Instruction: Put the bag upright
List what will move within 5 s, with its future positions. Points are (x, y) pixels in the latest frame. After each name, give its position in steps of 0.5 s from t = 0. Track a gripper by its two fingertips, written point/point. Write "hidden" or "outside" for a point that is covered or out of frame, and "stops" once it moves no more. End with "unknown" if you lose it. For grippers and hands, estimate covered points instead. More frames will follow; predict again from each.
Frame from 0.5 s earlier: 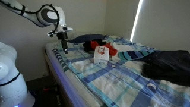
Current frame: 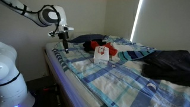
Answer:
gripper: (68, 53)/(67, 52) (70, 54)/(71, 51) (71, 53)/(72, 51) (80, 51)/(81, 47) (85, 49)/(86, 45) (88, 51)/(89, 46) (95, 51)/(95, 47) (95, 51)/(92, 48) (95, 52)/(92, 48) (96, 51)/(91, 48) (99, 50)/(93, 47)

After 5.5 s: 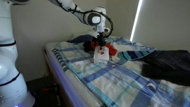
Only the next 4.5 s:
gripper: (101, 50)/(95, 46) (101, 51)/(98, 49) (101, 49)/(101, 49) (104, 46)/(104, 46) (104, 49)/(104, 49) (100, 52)/(100, 52) (99, 53)/(99, 53) (97, 55)/(97, 55) (96, 57)/(96, 57) (96, 56)/(95, 54)

